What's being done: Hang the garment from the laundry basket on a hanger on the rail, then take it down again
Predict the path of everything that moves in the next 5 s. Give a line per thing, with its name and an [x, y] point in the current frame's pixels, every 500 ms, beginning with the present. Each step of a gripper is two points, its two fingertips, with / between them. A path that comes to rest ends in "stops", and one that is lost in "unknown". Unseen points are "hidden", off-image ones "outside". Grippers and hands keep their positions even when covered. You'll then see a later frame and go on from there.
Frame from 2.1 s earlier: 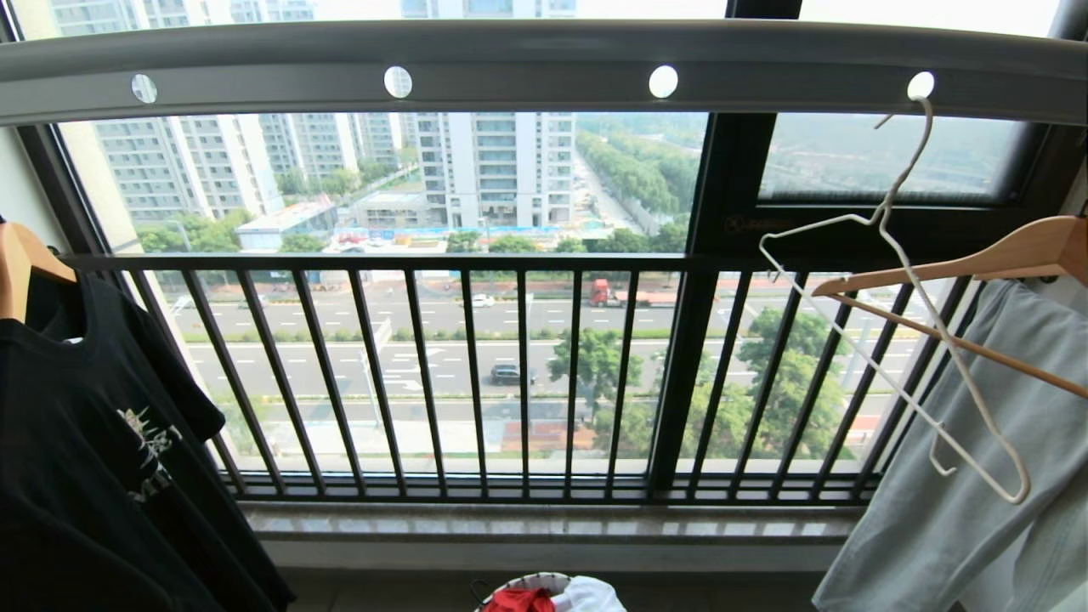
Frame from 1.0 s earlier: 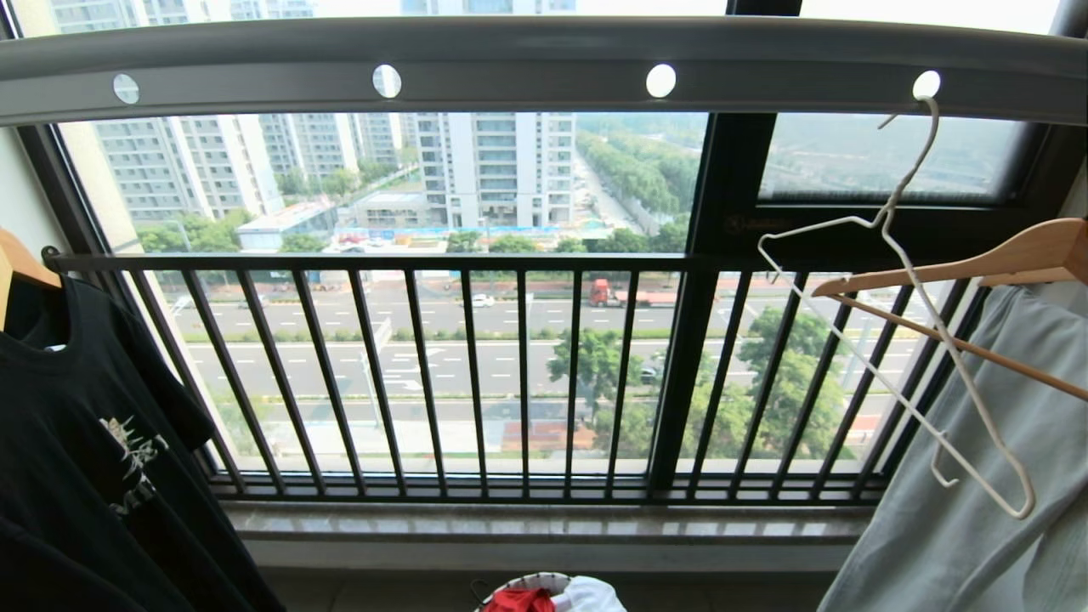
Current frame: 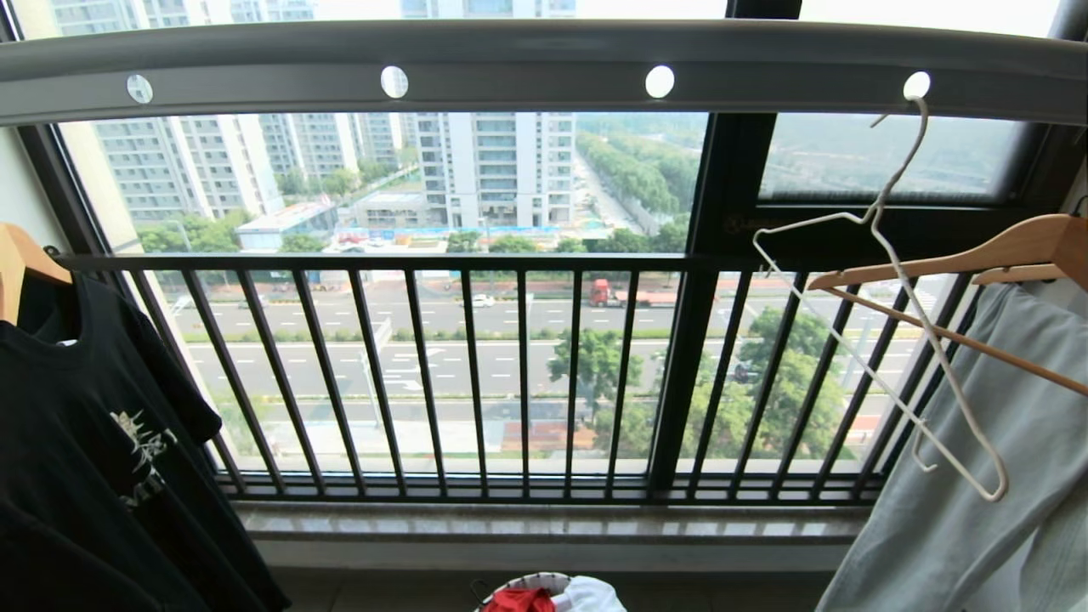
white wire hanger: [884, 308] [895, 311] [887, 309] [900, 316] [901, 317] [895, 314] [891, 312] [891, 310] [892, 311] [908, 310] [941, 309]
robot's right gripper: outside outside [973, 269]/[1038, 276] [889, 280]/[991, 286] [845, 311]/[957, 311] [835, 325]/[951, 324] [828, 336]/[946, 332] [818, 358]/[933, 350] [826, 363]/[908, 355] [866, 355]/[881, 354] [871, 353]/[885, 351]

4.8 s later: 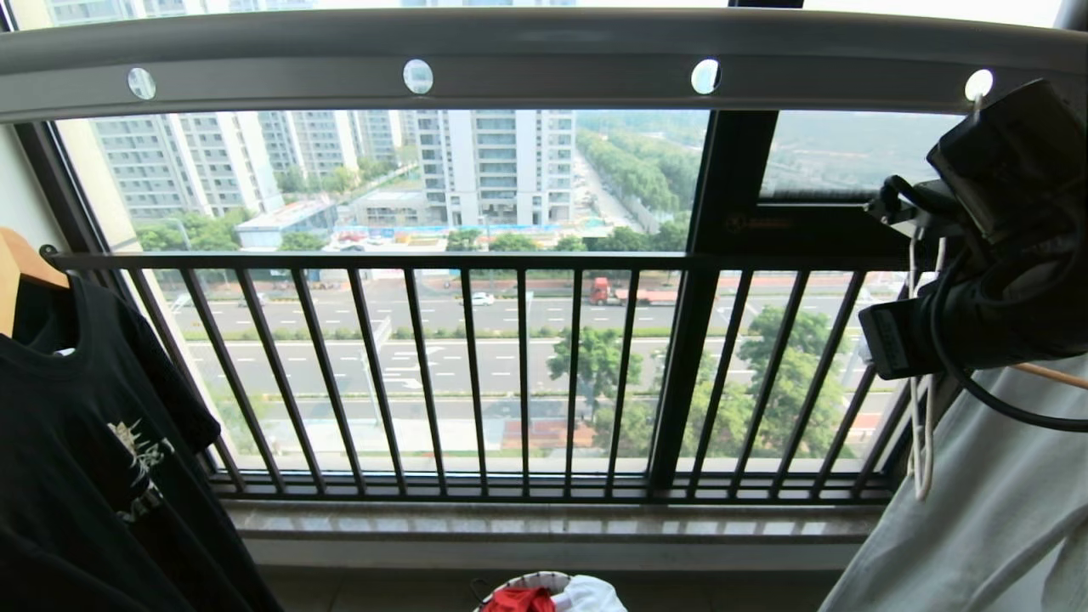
white wire hanger: [933, 309] [952, 307] [980, 301] [999, 287] [994, 304] [946, 373] [903, 400] [869, 400] [834, 400] [832, 396] [840, 390]
robot's right gripper: [869, 354]/[884, 352] [881, 350]/[896, 348] [899, 342]/[915, 339] [922, 329]/[938, 325] [934, 356]/[945, 350] [935, 498]/[936, 484] [884, 574]/[878, 550] [817, 554]/[814, 533] [816, 557]/[813, 536] [820, 551]/[818, 531] [827, 548]/[824, 528]

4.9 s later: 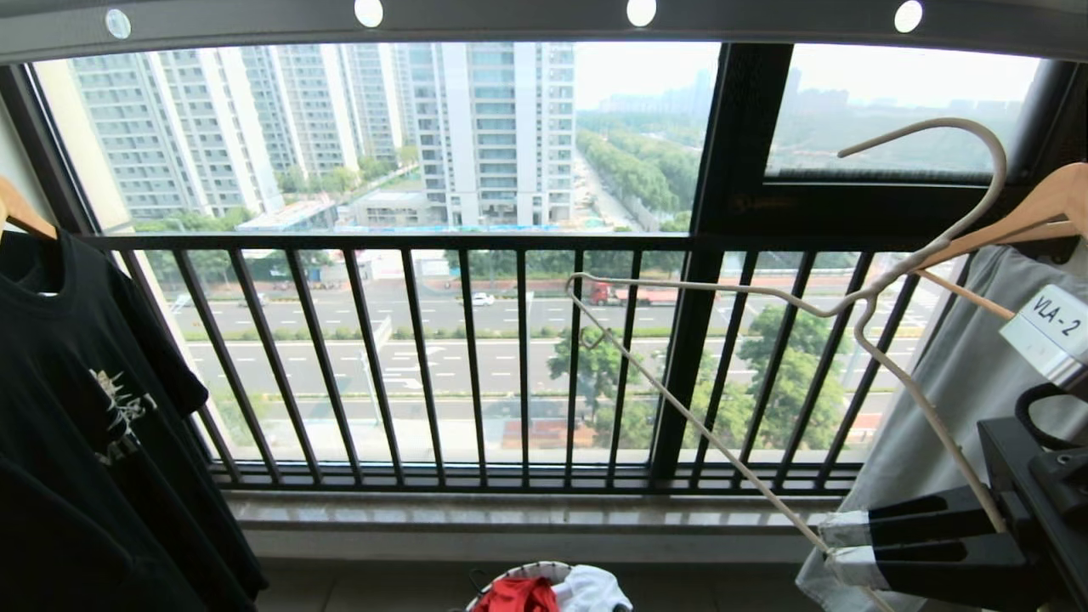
white wire hanger: [840, 389] [841, 394] [846, 395] [850, 396] [855, 396] [861, 398] [866, 401] [870, 391] [873, 379] stops
red shirt: [517, 602] [514, 599] [512, 592] [511, 586] [510, 580] [507, 559] [504, 538] stops
robot's right gripper: [826, 548]/[824, 528] [830, 554]/[827, 533] [830, 558]/[827, 536] [837, 559]/[834, 537] [842, 563]/[839, 541] [849, 566]/[845, 543] [853, 570]/[849, 546] [857, 570]/[853, 546] [848, 546]/[844, 524] stops

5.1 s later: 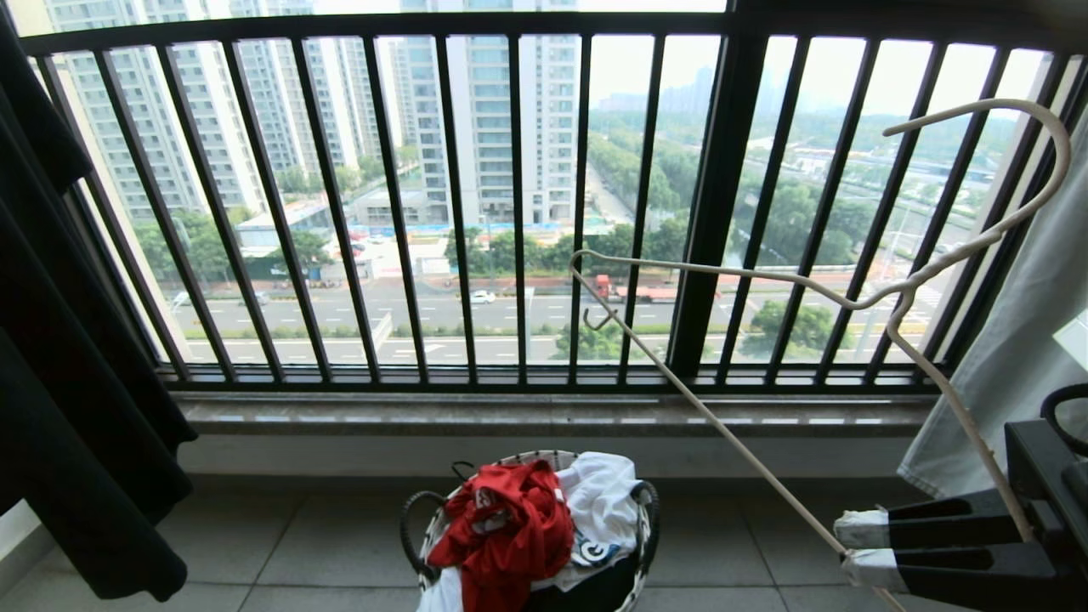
white wire hanger: [869, 379] [836, 380] [819, 381] [824, 382] [847, 371] [871, 360] [879, 358] [869, 356] [858, 344] [855, 336] [853, 336]
robot's left gripper: outside outside outside outside outside outside [135, 406]/[139, 407] [328, 369]/[331, 370] [448, 399]/[450, 399] [499, 444]/[502, 445] [514, 472]/[516, 472]
robot's right gripper: [843, 547]/[840, 526] [806, 534]/[805, 514] [793, 523]/[793, 506] [800, 525]/[800, 508] [813, 523]/[813, 505] [833, 519]/[833, 500] [841, 521]/[840, 501] [829, 517]/[829, 499] [815, 485]/[817, 469] [812, 470]/[815, 456] [806, 468]/[809, 454]

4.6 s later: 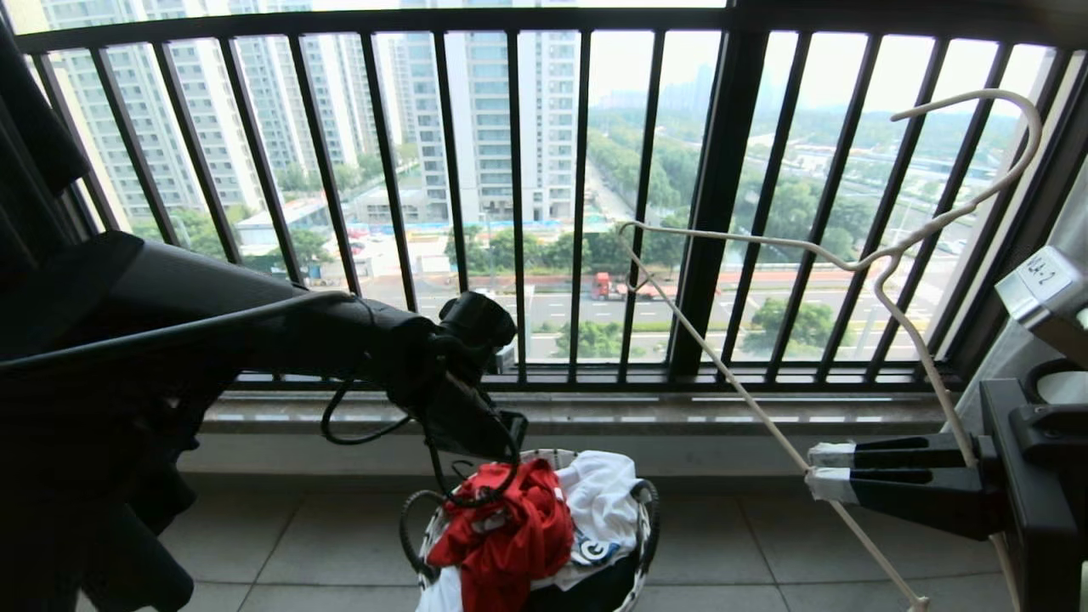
red shirt: [503, 532] [503, 533] [503, 533] [503, 532] [503, 528] [503, 523] [501, 512] [500, 502] [498, 490] [496, 481] [496, 481]

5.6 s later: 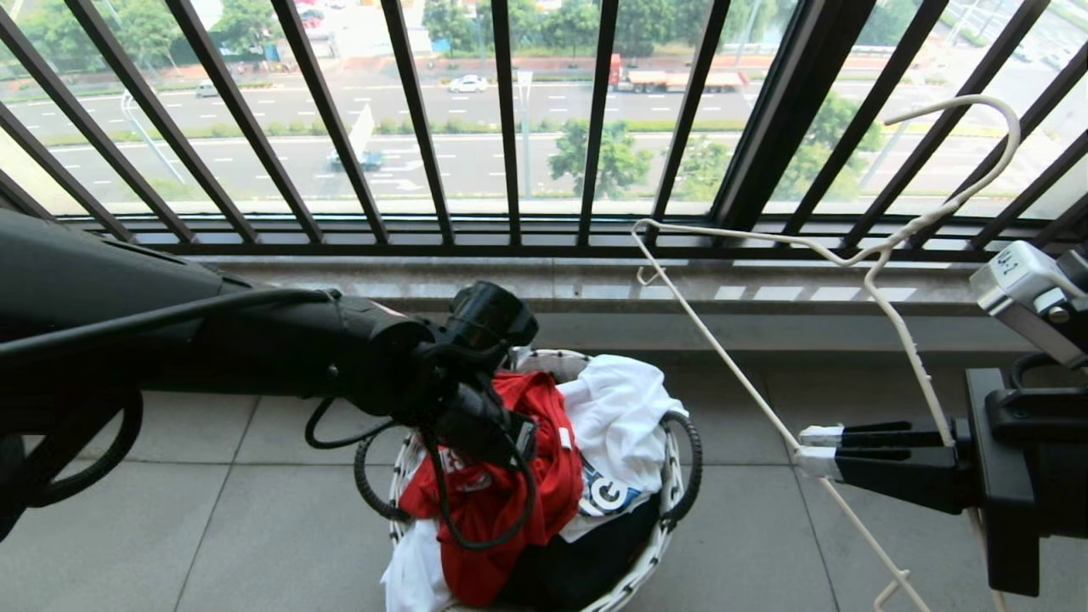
red shirt: [496, 481] [496, 481] [492, 486] [480, 499] [471, 510] stops
robot's left gripper: [485, 435]/[542, 457] [481, 451]/[534, 475] [504, 457]/[507, 459] [459, 477]/[463, 479] [394, 592]/[397, 595] [404, 590]/[422, 601] [400, 533]/[460, 568] [414, 436]/[488, 482] [422, 418]/[472, 484] [437, 420]/[465, 455] [462, 450]/[464, 452]
robot's right gripper: [803, 455]/[807, 442] [803, 455]/[807, 442] [799, 456]/[802, 443] [801, 454]/[805, 441] [807, 451]/[811, 439] [808, 450]/[812, 437] [809, 448]/[813, 436] [811, 433]/[815, 422] [790, 430]/[795, 419] stops

